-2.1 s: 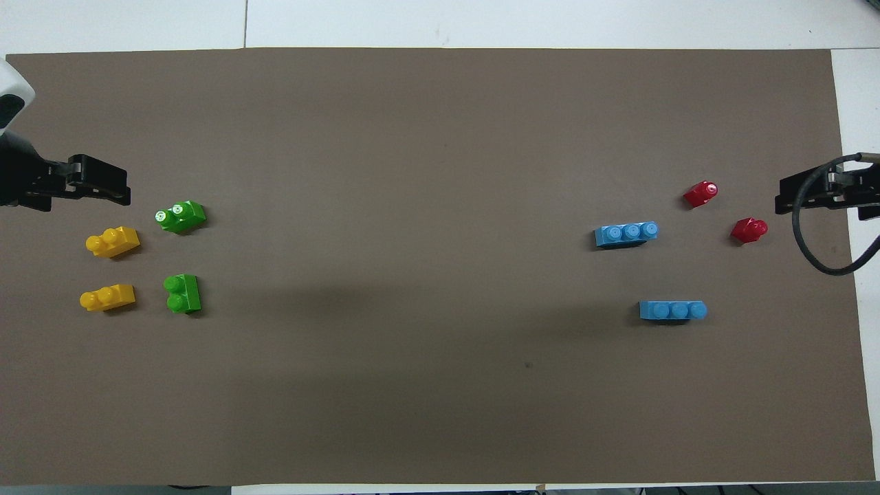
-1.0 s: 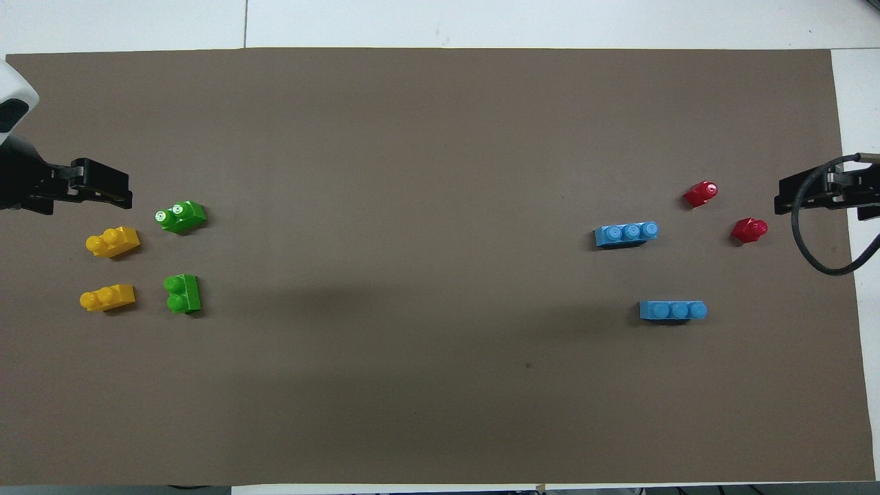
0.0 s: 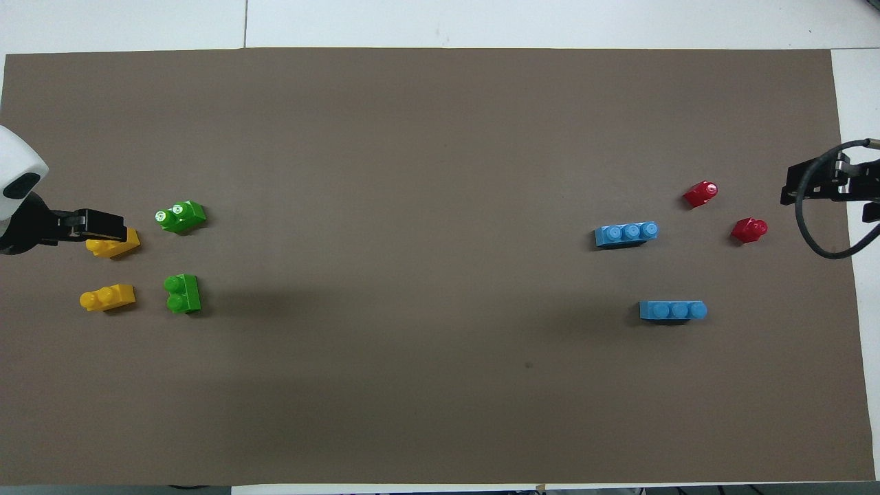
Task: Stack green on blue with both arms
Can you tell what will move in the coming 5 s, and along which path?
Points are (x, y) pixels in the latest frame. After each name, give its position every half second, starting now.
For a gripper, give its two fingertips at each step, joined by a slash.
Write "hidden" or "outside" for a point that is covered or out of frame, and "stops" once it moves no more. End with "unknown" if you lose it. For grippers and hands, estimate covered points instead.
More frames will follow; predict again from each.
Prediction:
green brick: (183, 293) (183, 293) (183, 293) (183, 293) (183, 293) (180, 294) (164, 273) (184, 262) (208, 256) (232, 256) (244, 253)
robot's left gripper: (117, 232)/(52, 236) (157, 267)/(99, 271) (179, 277)/(125, 281) (195, 280)/(144, 289) (198, 288)/(151, 299) (187, 293)/(169, 298) (172, 265)/(154, 273) (192, 251)/(175, 263) (210, 239)/(196, 255) (232, 241)/(220, 259) (248, 239)/(237, 258)
robot's right gripper: (866, 211)/(788, 196) (793, 236)/(745, 182) (743, 226)/(717, 168) (698, 220)/(685, 164) (670, 226)/(661, 174) (655, 241)/(645, 191) (648, 250)/(638, 202) (644, 252)/(634, 205) (648, 251)/(637, 204) (650, 251)/(640, 207) (643, 245)/(636, 207)

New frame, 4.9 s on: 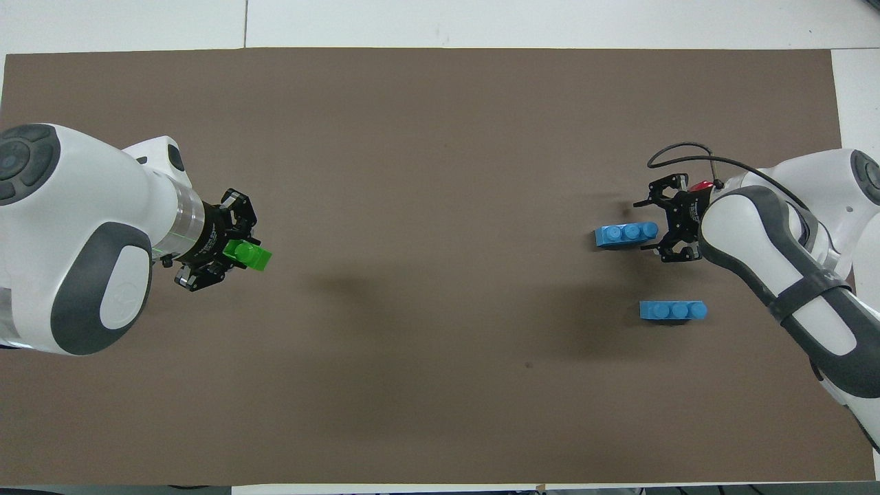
green brick: (247, 254) (234, 250) (239, 248) (242, 249) (244, 252) (261, 250) (290, 250) (310, 249) (349, 234) (374, 224) (395, 236)
long blue brick: (627, 234) (623, 228) (565, 215) (488, 217) (430, 239) (416, 246) stops
robot's left gripper: (252, 240)/(241, 260) (236, 238)/(226, 259) (231, 240)/(221, 262) (242, 235)/(236, 258) (244, 240)/(240, 263) (260, 239)/(258, 261) (285, 239)/(286, 260) (307, 239)/(309, 260) (346, 230)/(350, 249) (368, 214)/(375, 233) (395, 226)/(400, 245)
robot's right gripper: (643, 246)/(636, 206) (637, 235)/(634, 217) (597, 224)/(593, 206) (494, 221)/(493, 201) (434, 253)/(434, 234) (431, 255)/(431, 237) stops

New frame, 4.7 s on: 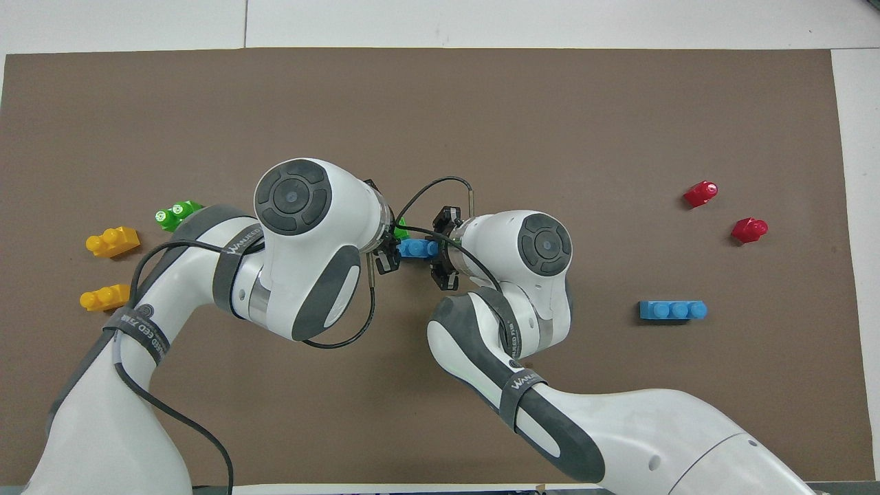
green brick: (392, 231) (399, 240) (402, 246) stops
robot's left gripper: (386, 220)/(392, 238) (399, 229)/(404, 248) (403, 237)/(406, 255) (403, 236)/(405, 255) (407, 235)/(407, 254) (410, 237)/(409, 255) (409, 236)/(409, 255) (384, 216)/(383, 262) (295, 203)/(295, 261) (169, 219)/(148, 282) (136, 242)/(76, 280)
robot's right gripper: (428, 257)/(429, 239) (428, 257)/(429, 239) (428, 257)/(429, 239) (429, 257)/(429, 239) (429, 257)/(429, 239) (429, 257)/(429, 239) (429, 257)/(429, 239) (429, 256)/(429, 239) (439, 261)/(442, 222) (454, 241)/(456, 189) (545, 215)/(521, 164)

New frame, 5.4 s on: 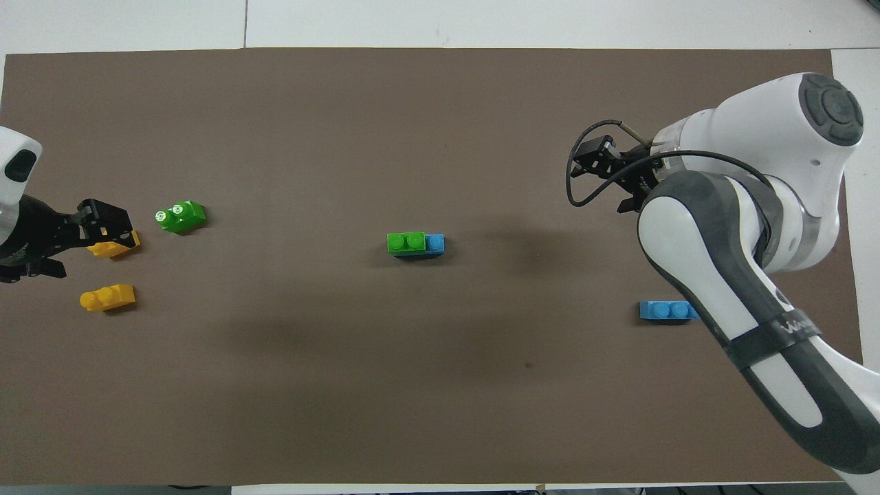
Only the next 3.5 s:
robot's left gripper: (124, 240)/(59, 269) (125, 225)/(56, 248) (153, 238)/(84, 252) (150, 242)/(81, 251) (146, 243)/(77, 251) (127, 239)/(52, 248) (116, 244)/(37, 251) (117, 247)/(37, 254)
robot's right gripper: (618, 205)/(575, 172) (723, 207)/(664, 189) (813, 252)/(742, 238) (823, 258)/(749, 243) (821, 256)/(747, 243) (820, 246)/(745, 235) (828, 236)/(753, 224) (834, 236)/(757, 224)

